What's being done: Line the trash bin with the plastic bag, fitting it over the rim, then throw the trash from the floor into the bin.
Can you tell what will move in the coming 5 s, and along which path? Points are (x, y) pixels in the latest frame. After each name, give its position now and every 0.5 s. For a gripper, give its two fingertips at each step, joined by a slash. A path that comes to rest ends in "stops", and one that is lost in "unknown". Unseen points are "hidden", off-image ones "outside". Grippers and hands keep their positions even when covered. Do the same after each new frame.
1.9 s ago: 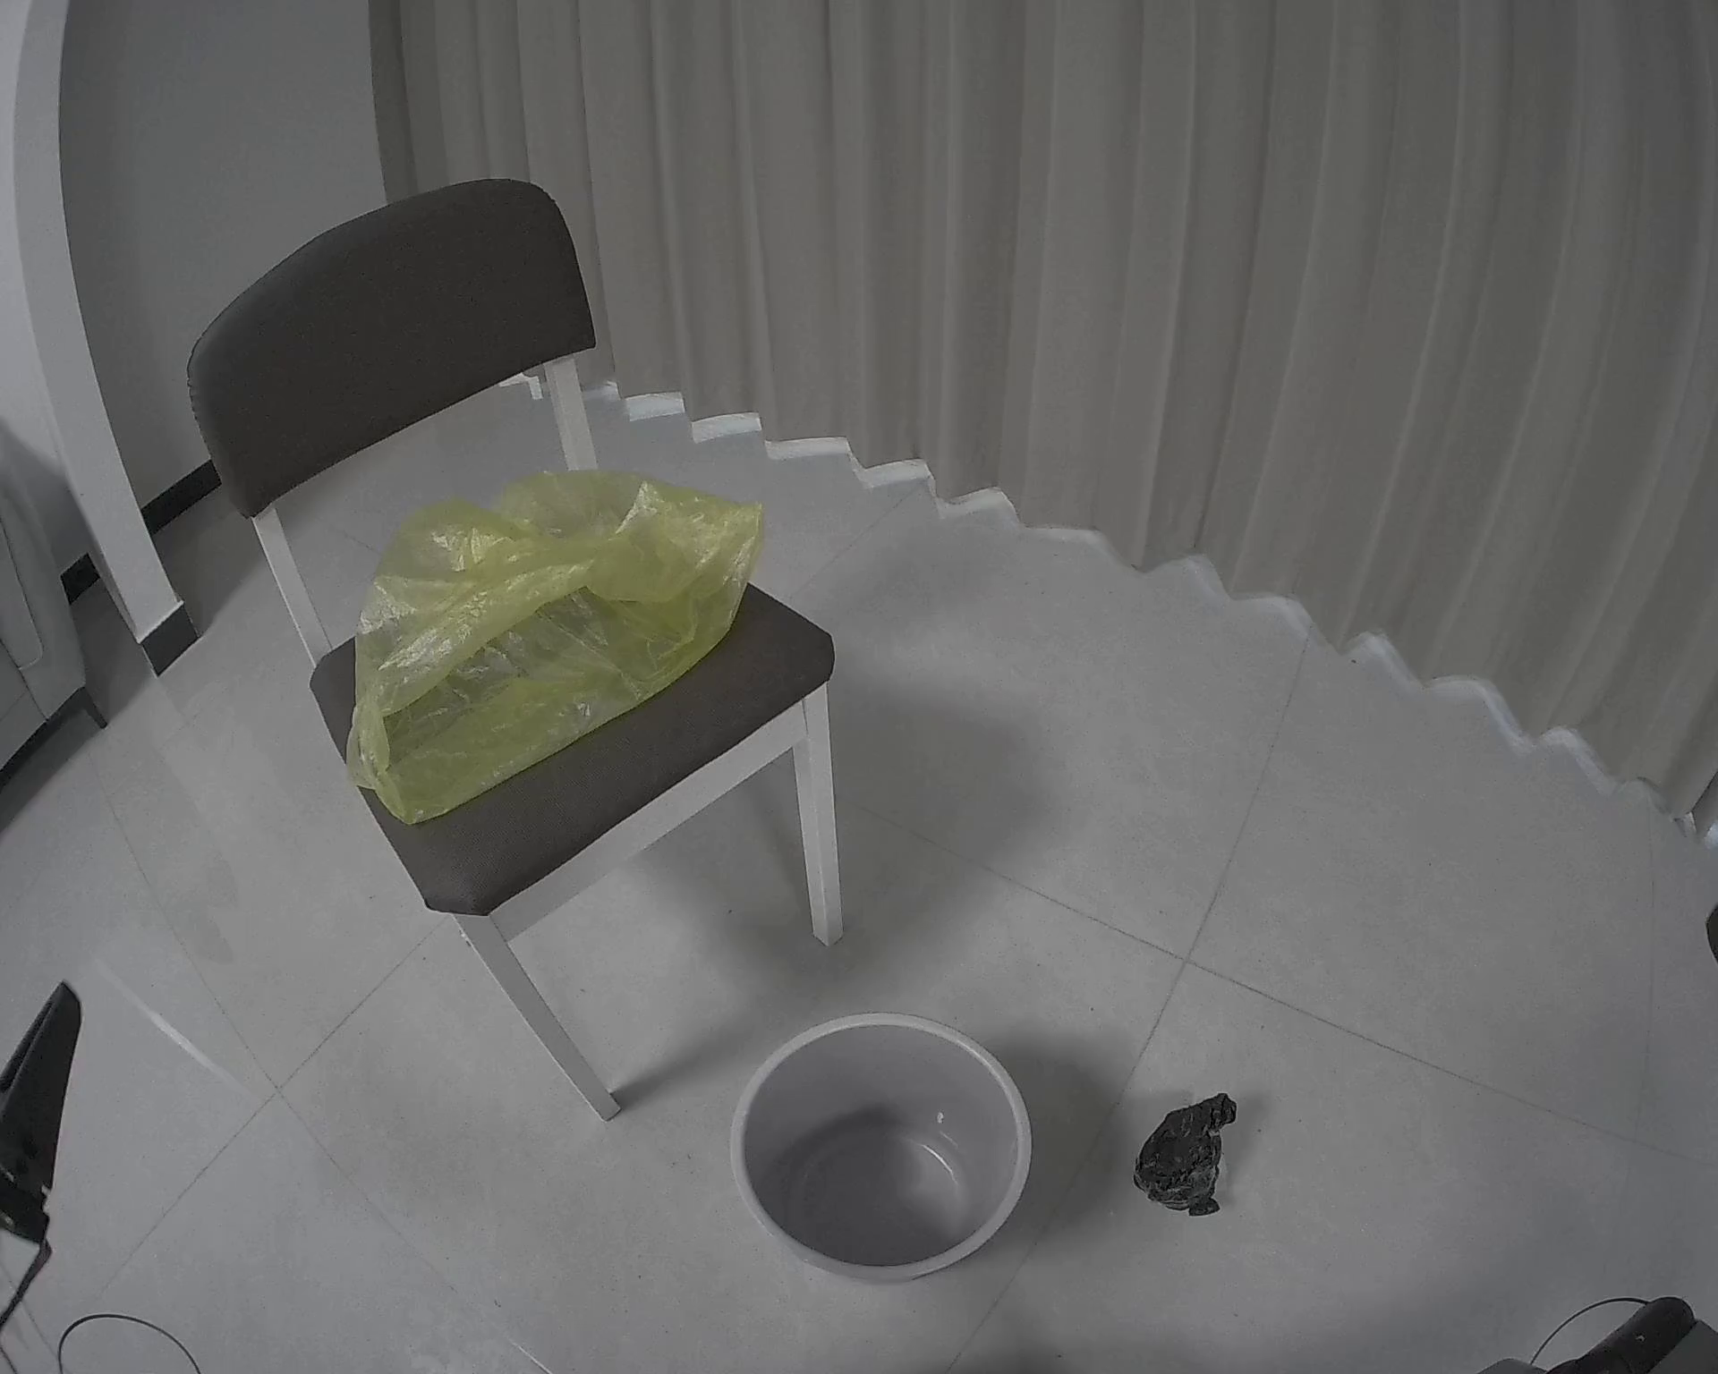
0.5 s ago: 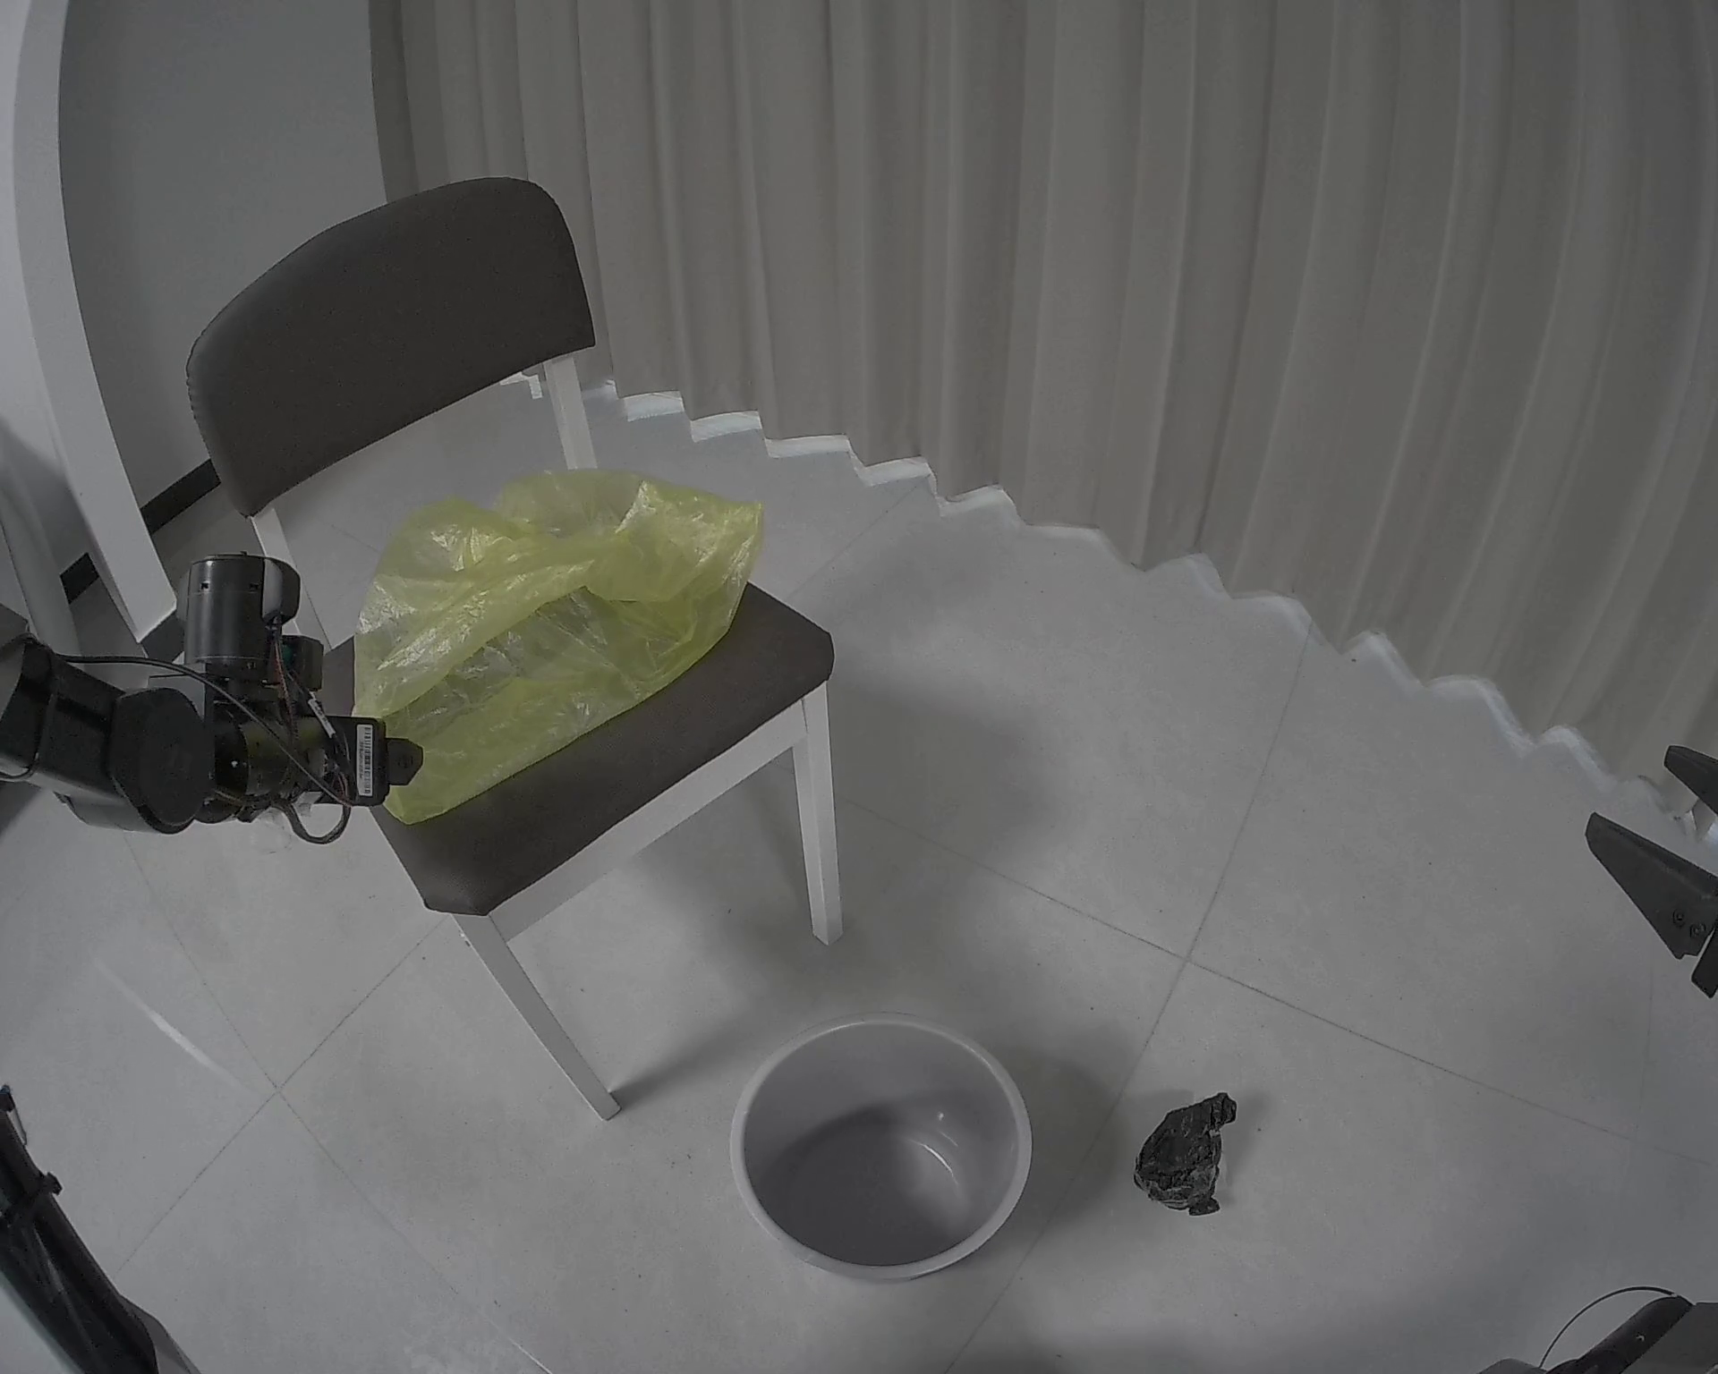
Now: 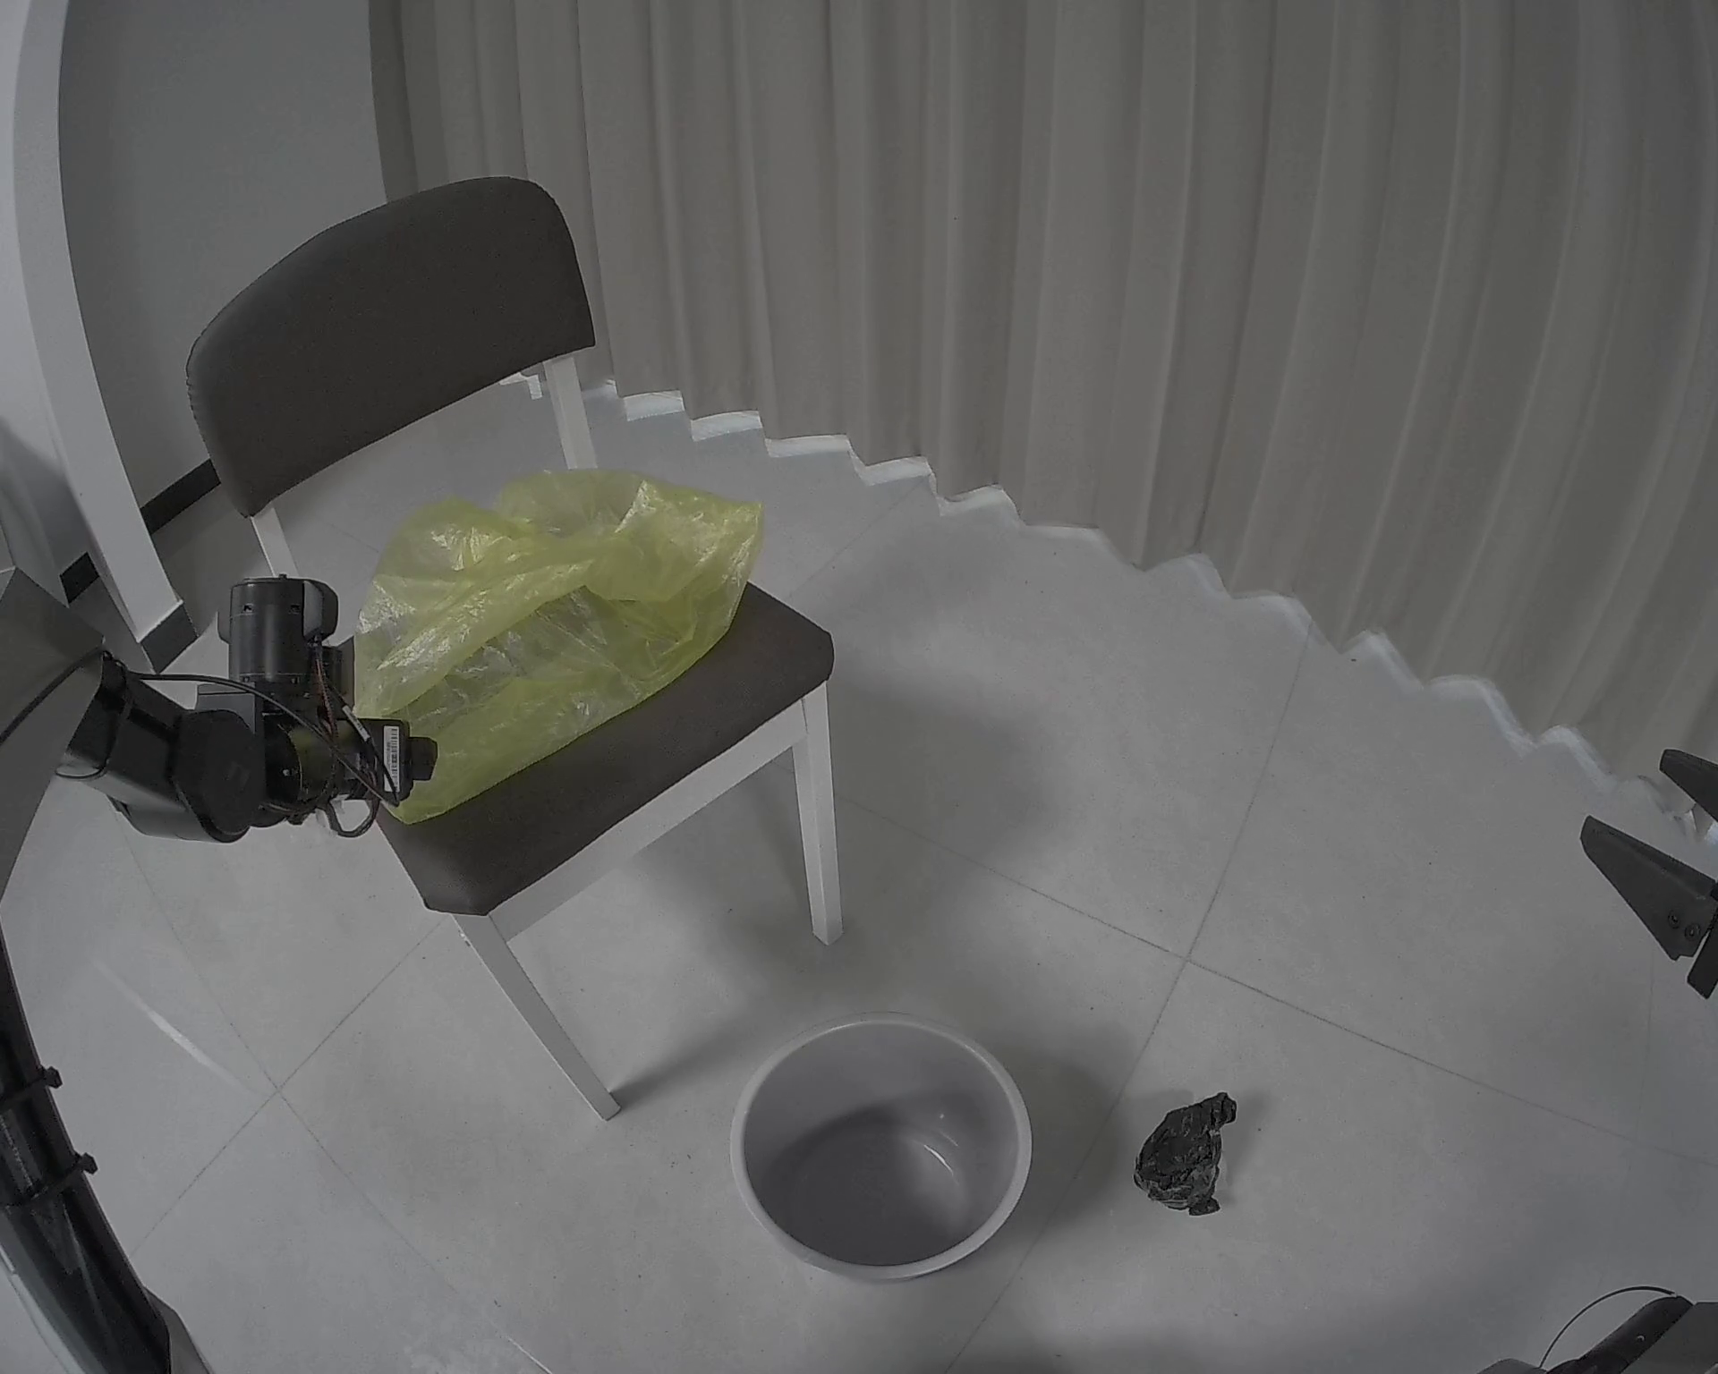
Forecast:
yellow plastic bag: (545, 633) (540, 628) (526, 609) (497, 670) (582, 993) (738, 1127) (721, 1035) (664, 970) (593, 975) (603, 1006) (620, 984)
robot's left gripper: (317, 749)/(431, 756) (349, 752)/(355, 752) (379, 652)/(385, 652) (491, 505)/(496, 510) (565, 768)/(567, 784) (636, 1041)/(637, 1064) (582, 987)/(581, 1015) (457, 864)/(453, 894) (406, 858)/(401, 889) (427, 905)/(423, 936) (431, 871)/(427, 901)
robot's right gripper: (1590, 824)/(1663, 764) (1589, 804)/(1654, 755) (1575, 702)/(1630, 667) (1477, 580)/(1532, 555) (1378, 545)/(1448, 529) (1220, 605)/(1306, 575) (1144, 796)/(1235, 735) (1170, 924)/(1254, 832) (1173, 803)/(1258, 724) (947, 820)/(1052, 748) (956, 1014)/(1053, 913)

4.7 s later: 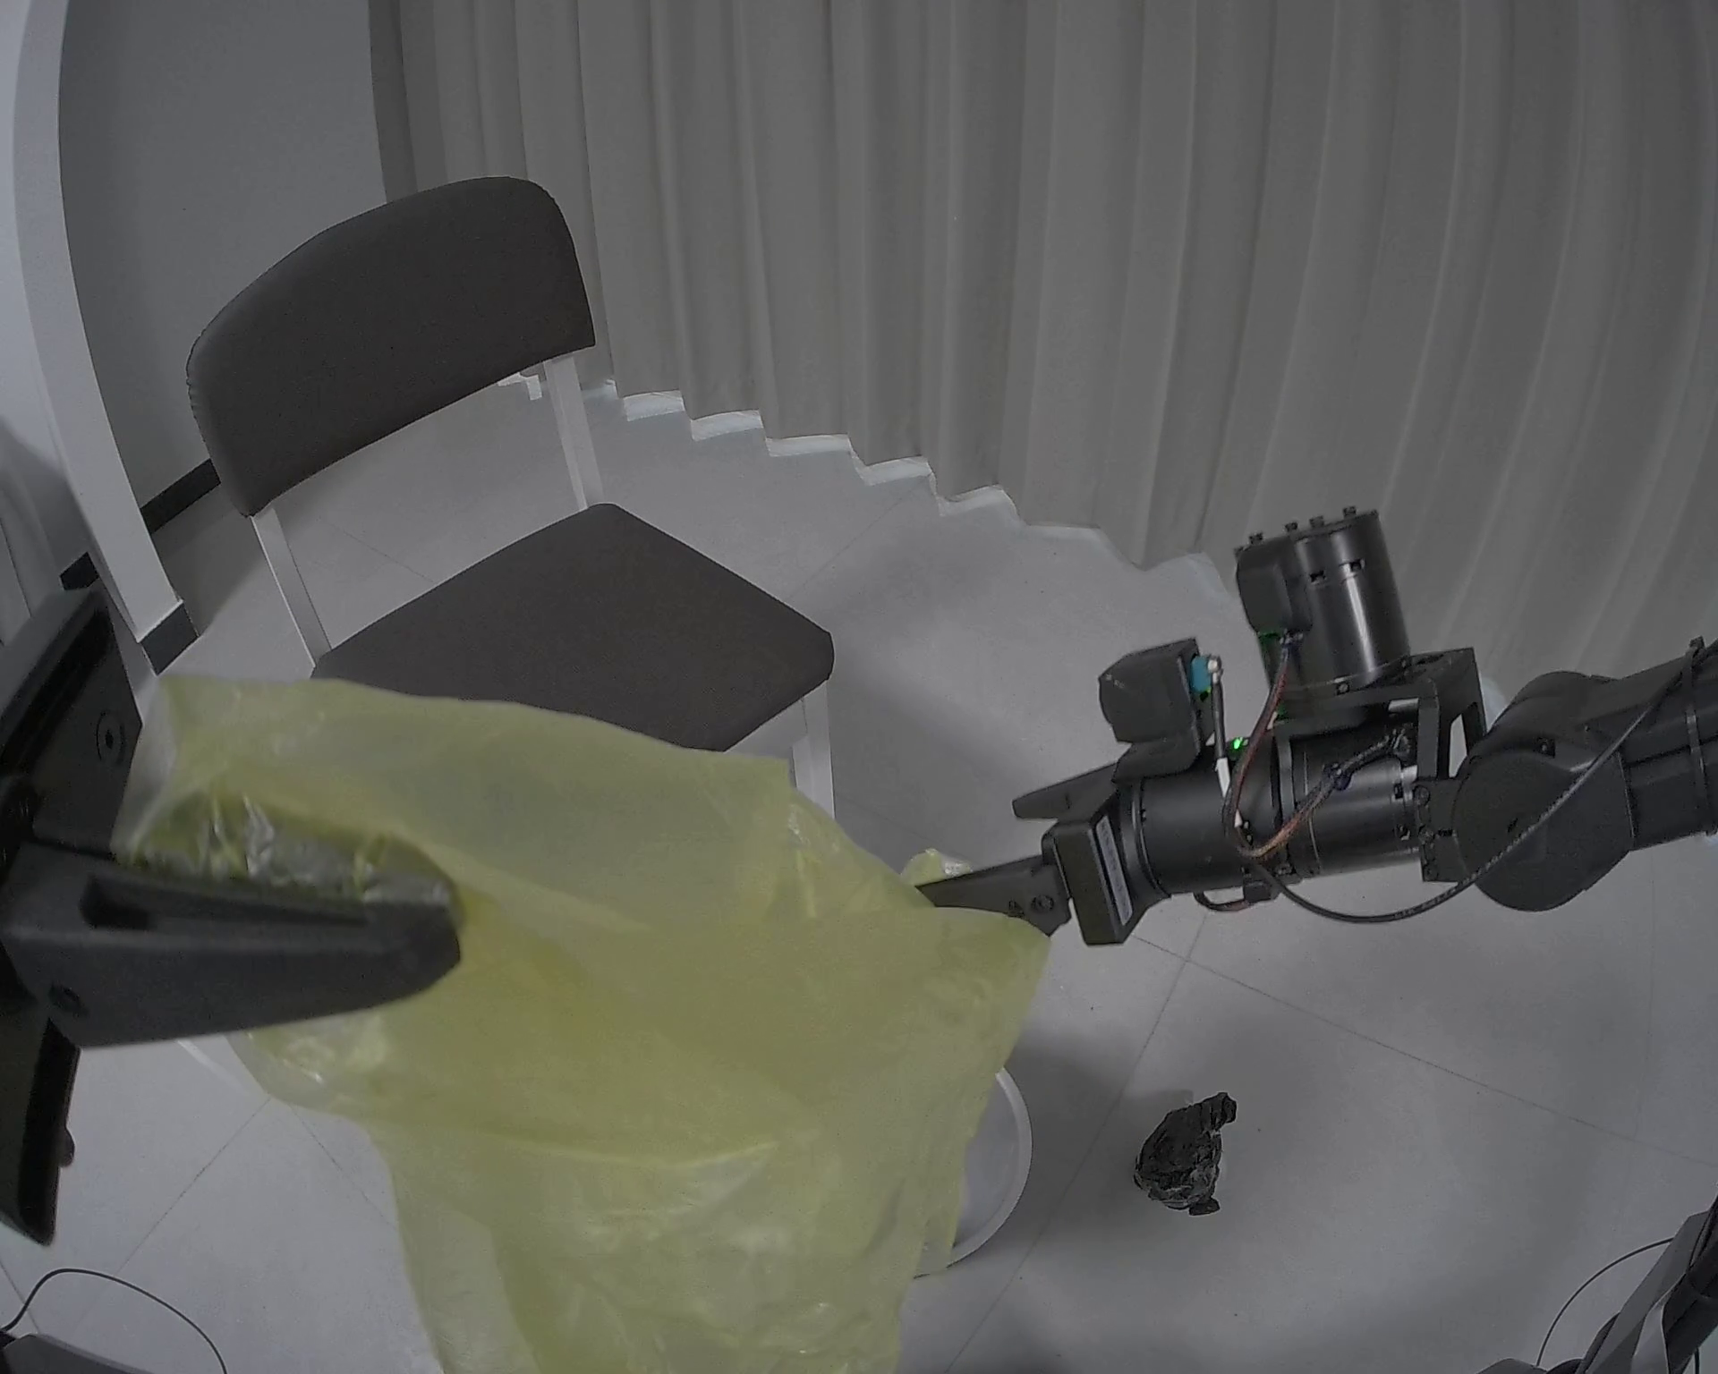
yellow plastic bag: (612, 1020) (626, 959) (639, 899) (639, 854) (639, 809) (591, 818) (596, 832) (703, 891) (832, 933) (882, 997) (883, 1067)
robot's left gripper: (441, 933)/(437, 963) (413, 687)/(407, 713) (379, 363)/(370, 378) (332, 245)/(320, 255) (332, 293)/(320, 306) (308, 288)/(295, 301) (299, 279)/(286, 291) (354, 474)/(361, 478) (498, 723)/(508, 727) (632, 821)/(642, 823) (721, 972)/(729, 972)
robot's right gripper: (916, 895)/(1020, 815) (1022, 1100)/(1110, 977) (1134, 1216)/(1206, 1062) (1149, 1211)/(1219, 1052) (1065, 1209)/(1155, 1040) (1073, 1214)/(1167, 1067) (1092, 1157)/(1100, 1146) (1163, 1039)/(1167, 1034) (1275, 984)/(1280, 980) (1172, 1005)/(1178, 1002) (1039, 1058)/(1044, 1057)

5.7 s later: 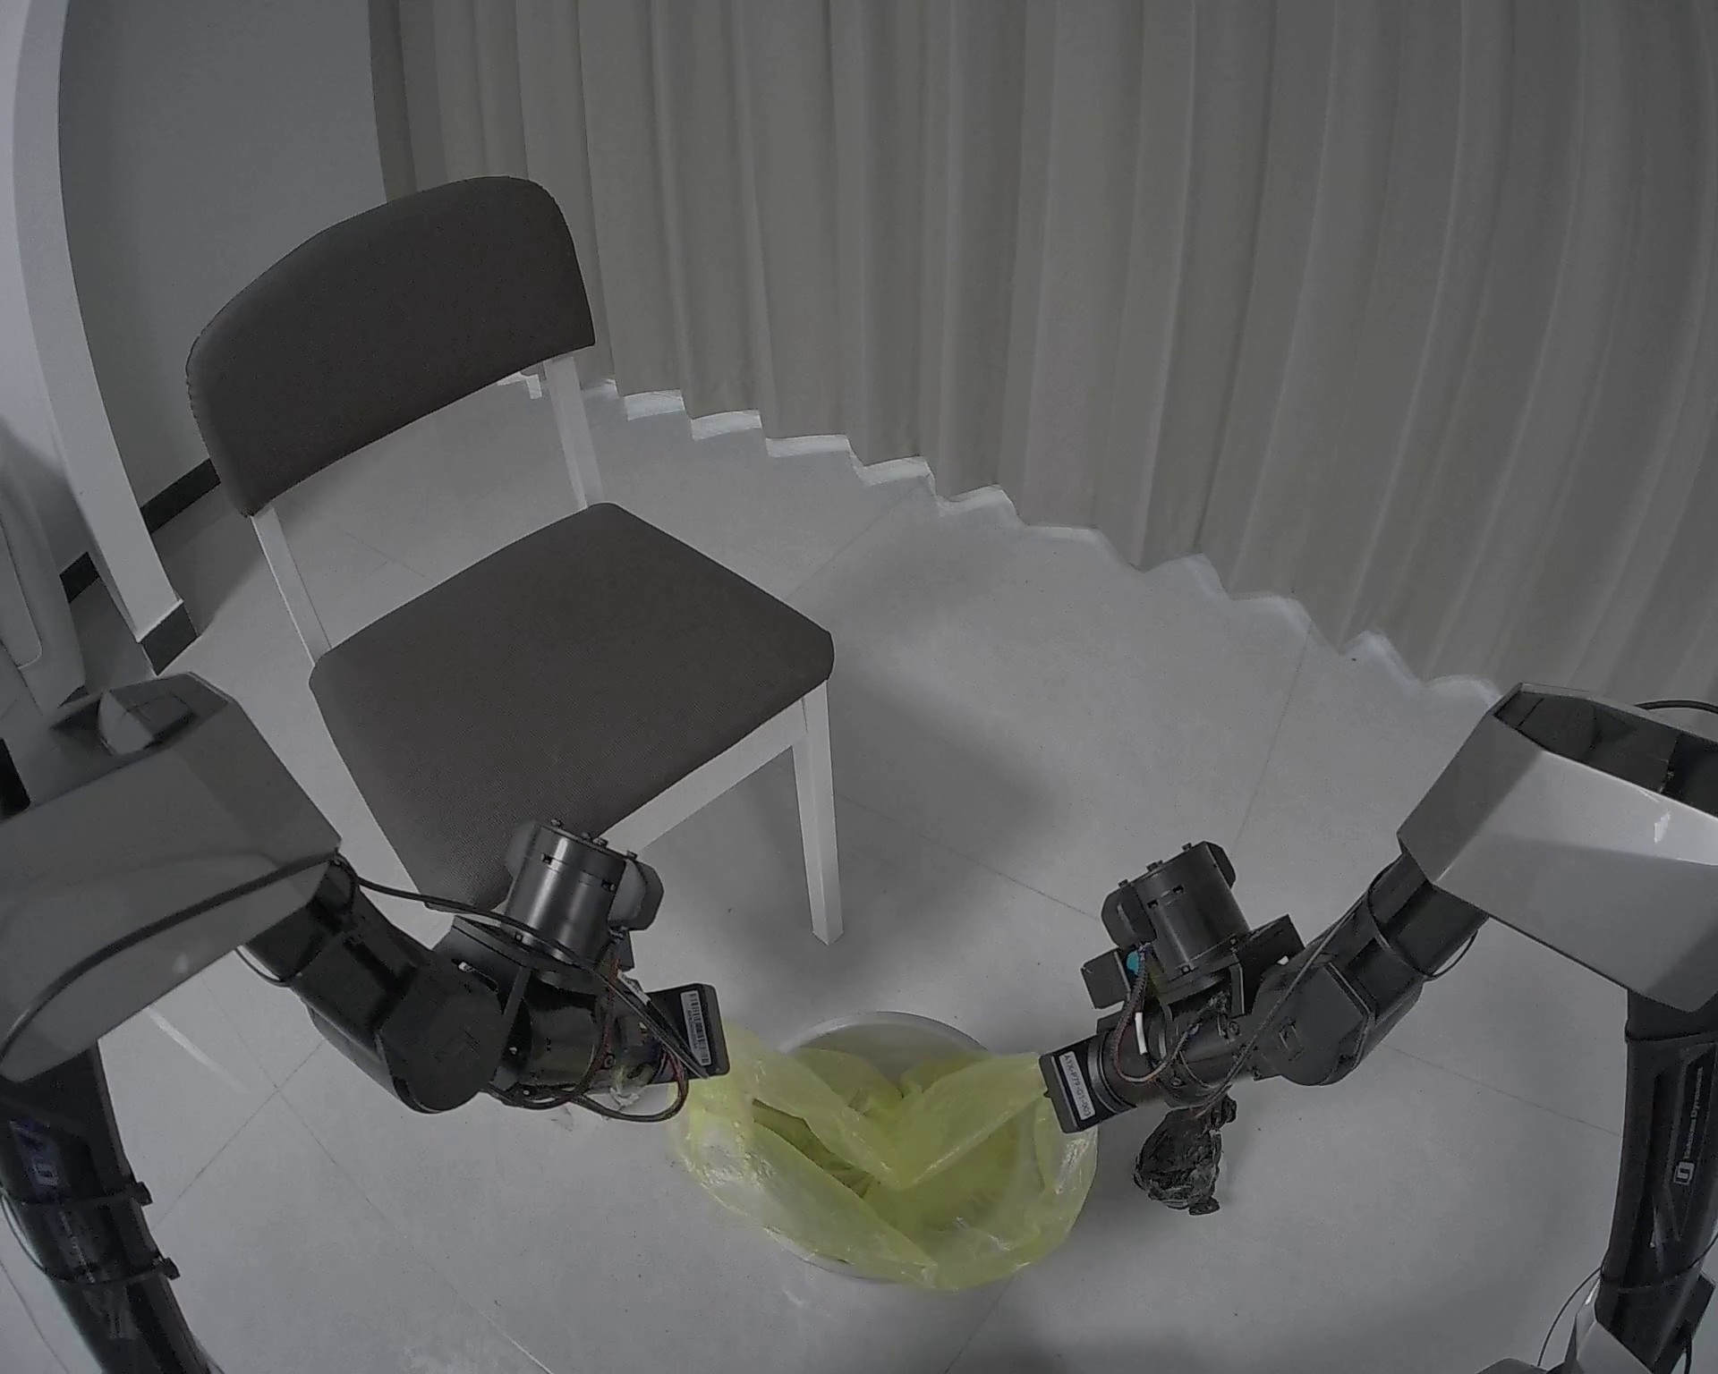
yellow plastic bag: (886, 1165) (888, 1183) (890, 1202) (888, 1211) (878, 1199) (865, 1179) (860, 1174) (863, 1172) (864, 1170) (867, 1170) (878, 1164)
robot's left gripper: (701, 1049)/(707, 1048) (749, 1050)/(755, 1049) (716, 1143)/(722, 1143) (711, 1161)/(717, 1161) (712, 1154)/(719, 1154) (632, 1160)/(758, 1168) (626, 1154)/(753, 1160) (623, 1139)/(749, 1141) (622, 1138)/(747, 1131) (632, 1128)/(757, 1118) (605, 1150)/(735, 1142)
robot's right gripper: (1049, 1088)/(1054, 1086) (1054, 1093)/(1059, 1091) (1082, 1165)/(1087, 1162) (1080, 1184)/(1109, 1166) (1040, 1166)/(1147, 1098) (1043, 1168)/(1149, 1094) (1021, 1170)/(1126, 1098) (980, 1142)/(1083, 1074) (1001, 1130)/(1099, 1066) (1045, 1094)/(1050, 1092) (1128, 1104)/(1133, 1101)

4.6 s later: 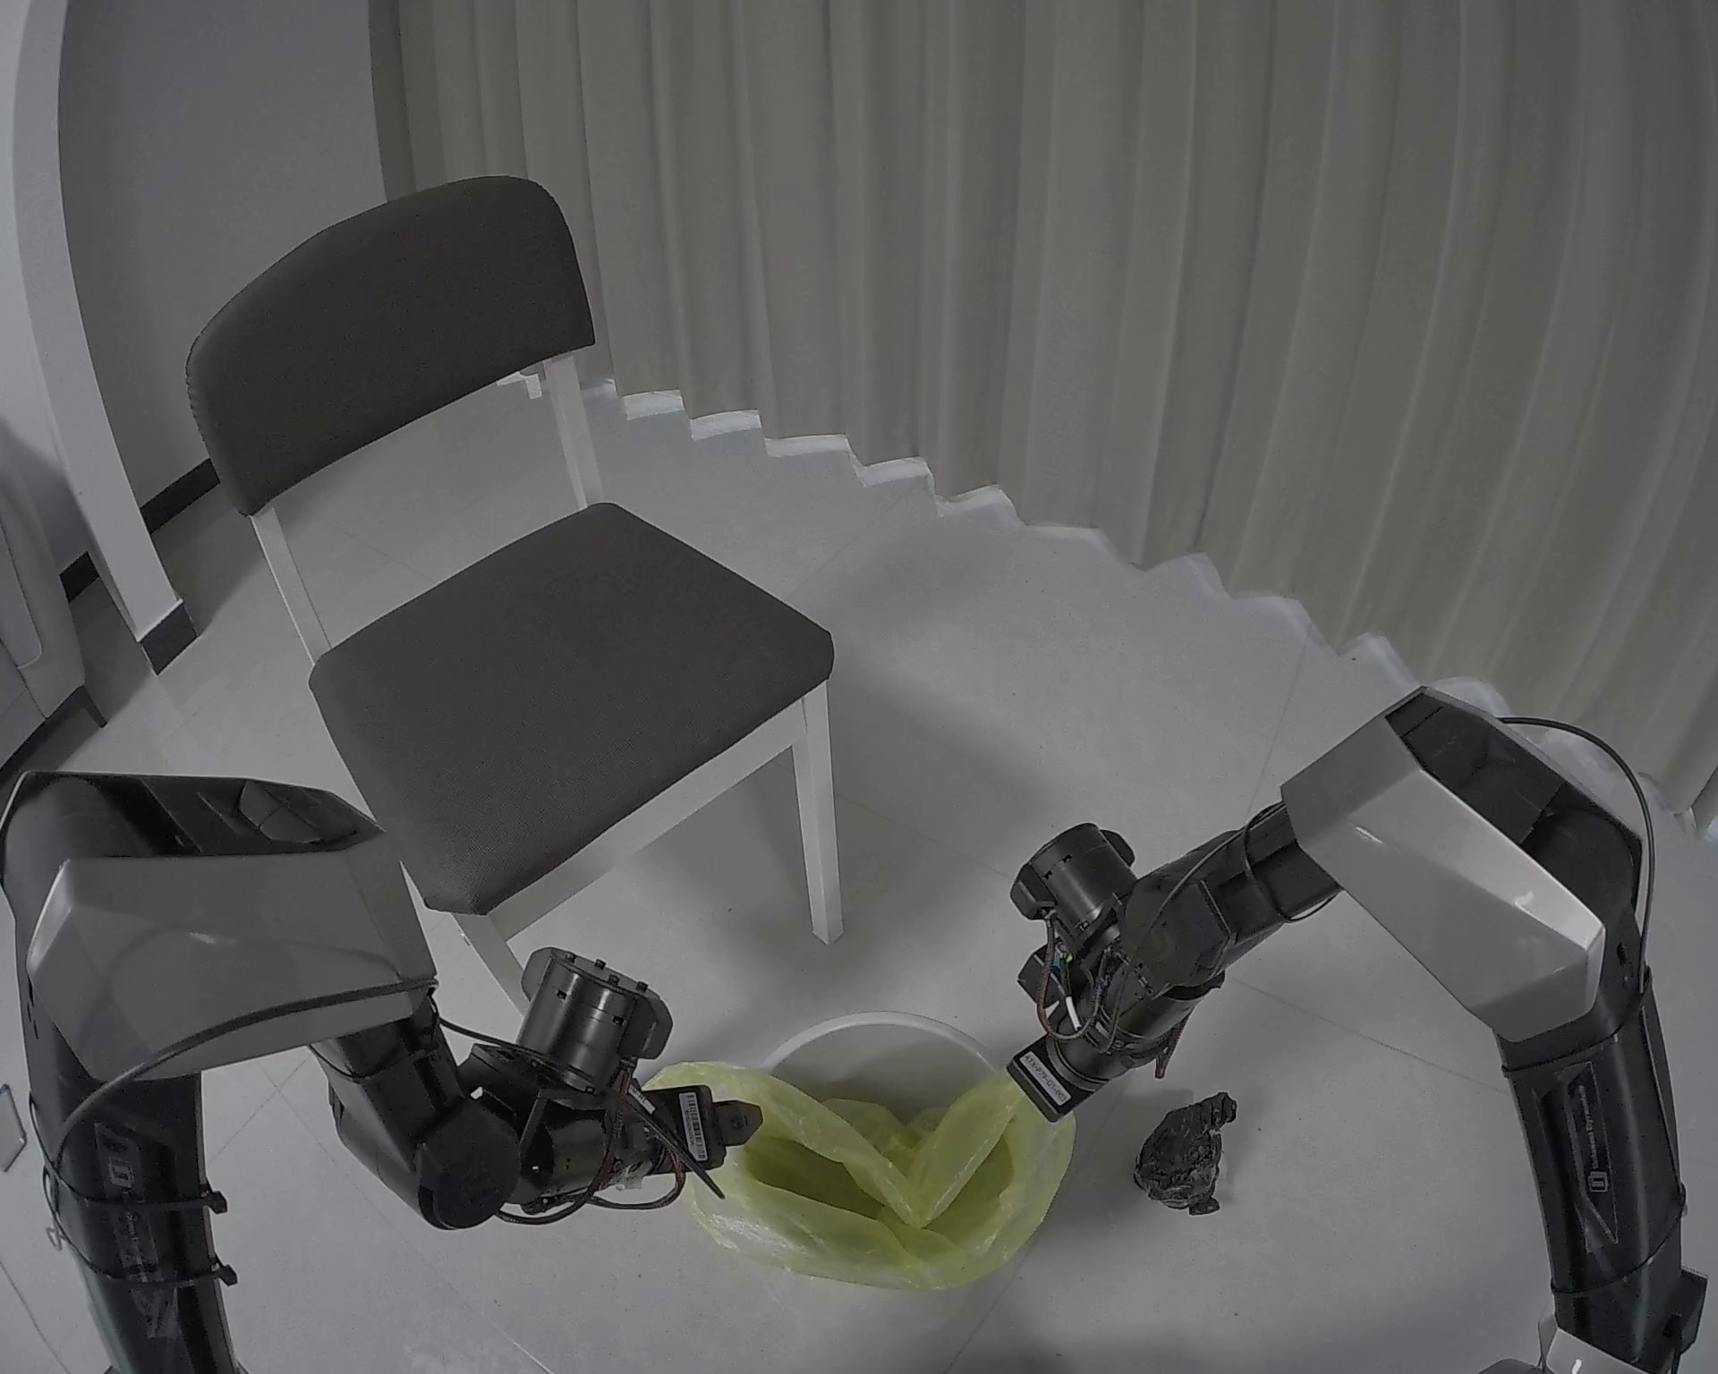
yellow plastic bag: (867, 1170) (880, 1162) (882, 1178) (883, 1193) (883, 1198) (885, 1194) (889, 1189) (889, 1189) (890, 1187) (903, 1194) (908, 1196)
robot's left gripper: (631, 1131)/(756, 1121) (601, 1164)/(733, 1156) (611, 1219)/(752, 1217) (621, 1207)/(763, 1204) (648, 1153)/(787, 1141) (626, 1115)/(762, 1094) (603, 1103)/(737, 1078) (592, 1114)/(726, 1090) (591, 1120)/(726, 1096) stops
robot's right gripper: (1050, 1093)/(1054, 1090) (1149, 1108)/(1154, 1104) (1164, 1190)/(1169, 1185) (1138, 1206)/(1142, 1201) (1126, 1211)/(1199, 1136) (1049, 1138)/(1151, 1042) (889, 1152)/(984, 1049) (805, 1153)/(890, 1060) (880, 1210)/(927, 1153) (999, 1260)/(1003, 1255) (1035, 1268)/(1039, 1264)

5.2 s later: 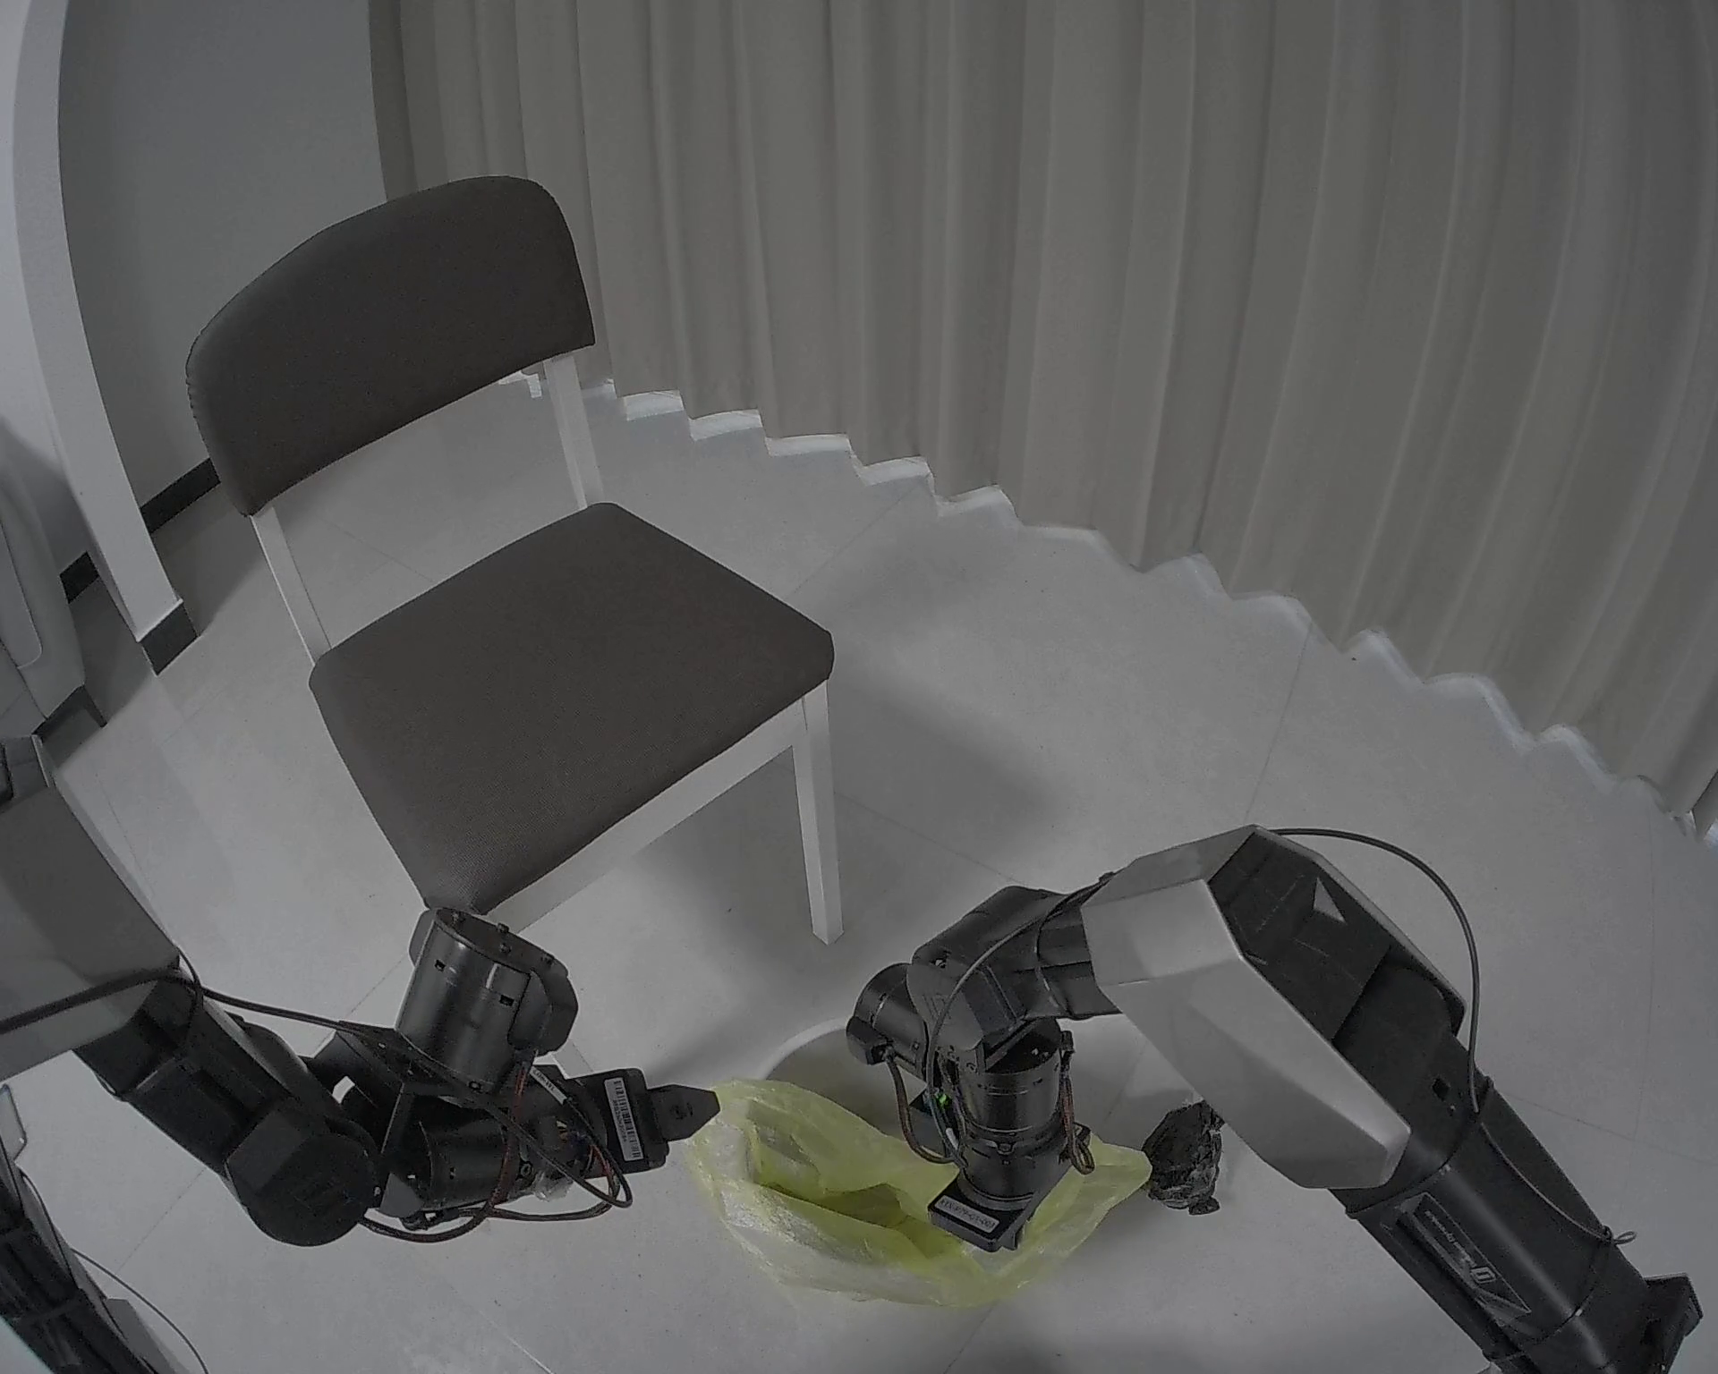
yellow plastic bag: (907, 1194) (902, 1188) (901, 1187) (901, 1189) (899, 1189) (897, 1188) (878, 1169) (838, 1124) (827, 1092) (850, 1103) (873, 1113)
robot's left gripper: (577, 1132)/(713, 1111) (552, 1113)/(690, 1091) (330, 935)/(463, 927) (114, 942)/(241, 950) (37, 1117)/(155, 1154) (113, 1160)/(242, 1245) (94, 1154)/(218, 1220) stops
robot's right gripper: (1018, 1240)/(1022, 1236) (1000, 1204)/(1005, 1200) (1017, 1197)/(1021, 1193) (1019, 1191)/(1023, 1186) (1016, 1190)/(1020, 1184) (1010, 1190)/(1014, 1185) (991, 1181)/(995, 1176) (851, 987)/(856, 983) (846, 912)/(852, 908) (899, 902)/(904, 898) (946, 947)/(950, 943)

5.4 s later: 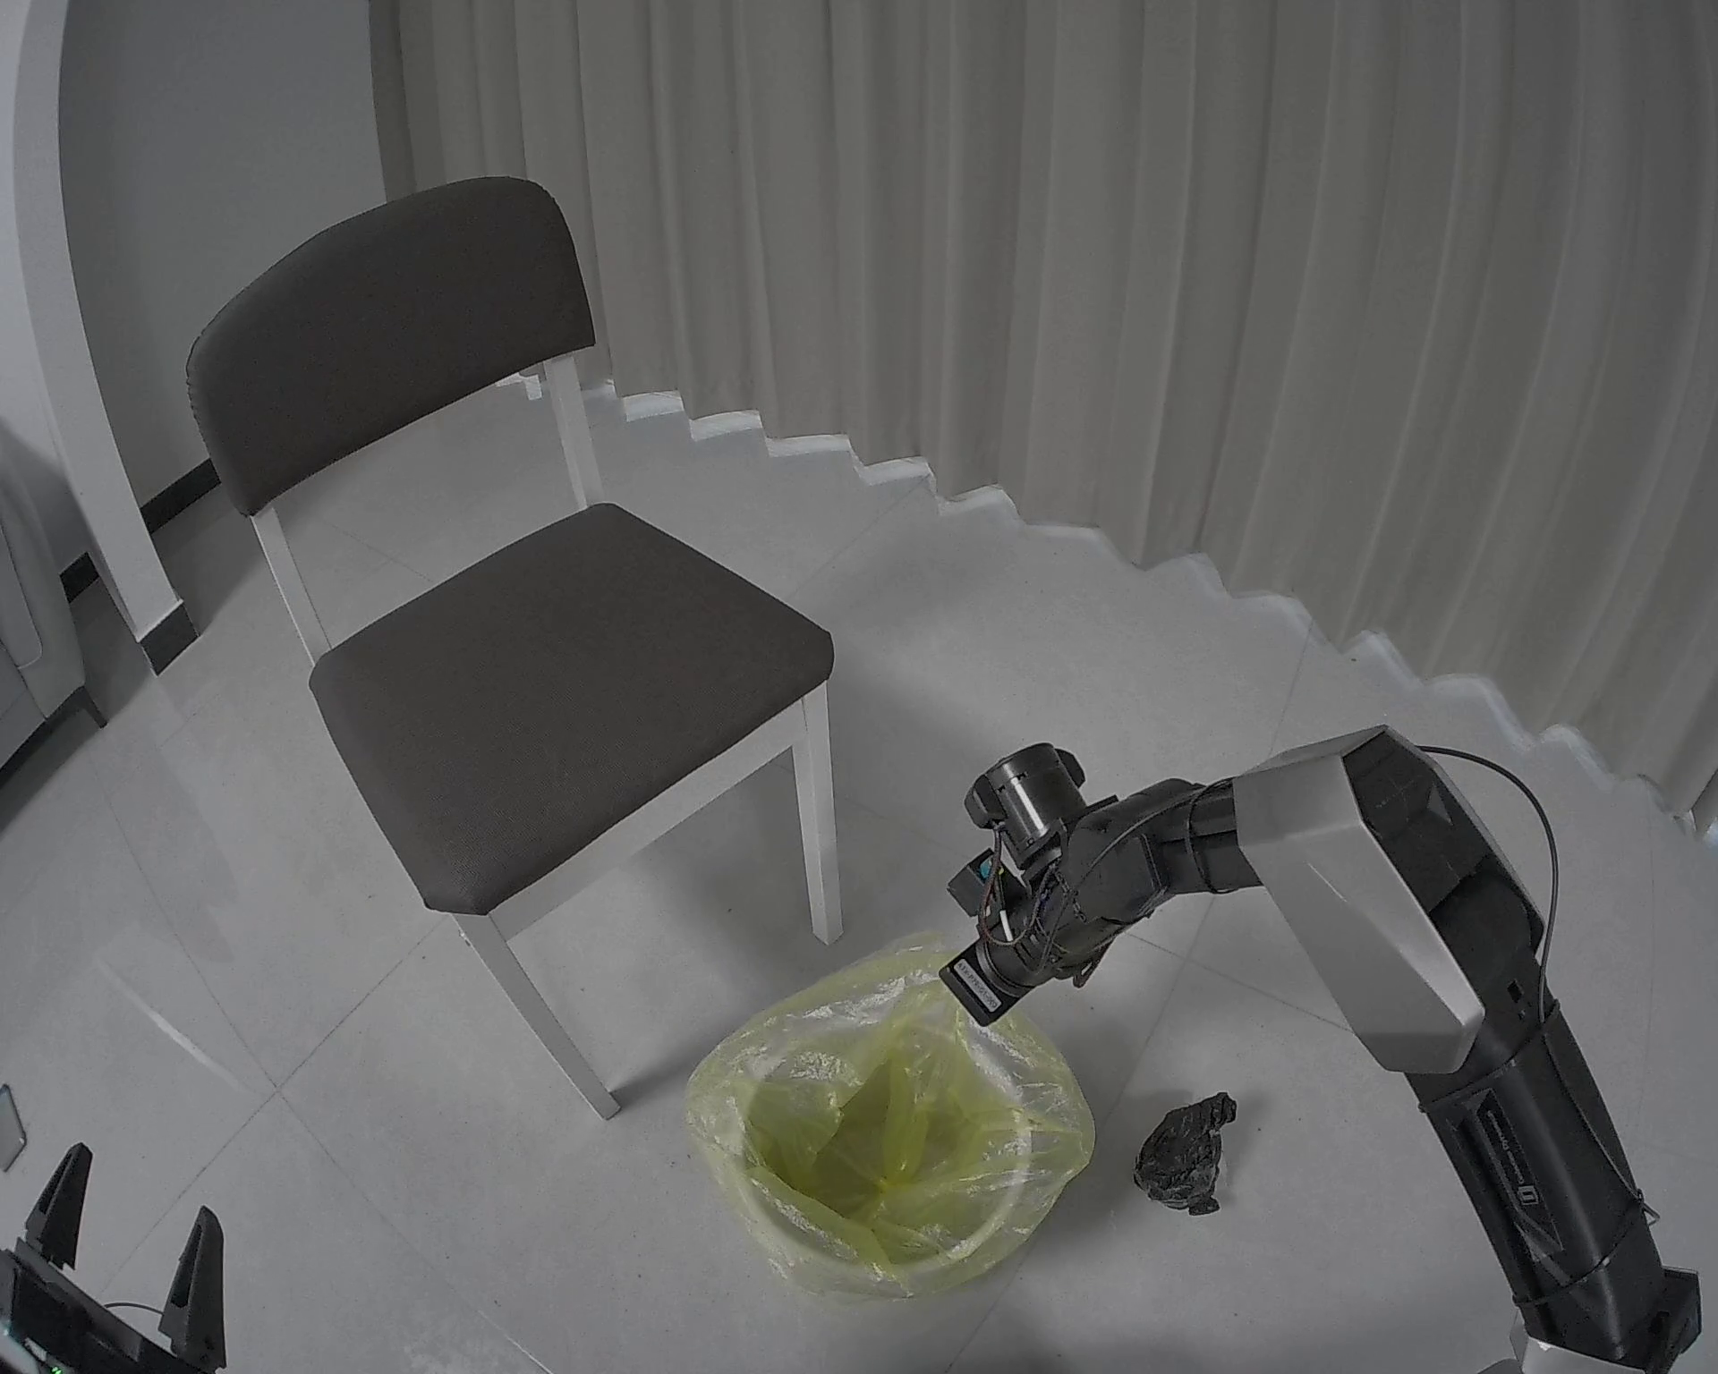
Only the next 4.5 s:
robot's right gripper: (963, 992)/(968, 989) (955, 1009)/(960, 1005) (937, 981)/(1020, 921) (948, 1009)/(1029, 950) (997, 1054)/(1073, 1000) (994, 1090)/(1070, 1038) (1035, 968)/(1117, 920) (1022, 981)/(1099, 925) (998, 1132)/(1069, 1073) (991, 1145)/(1063, 1090)

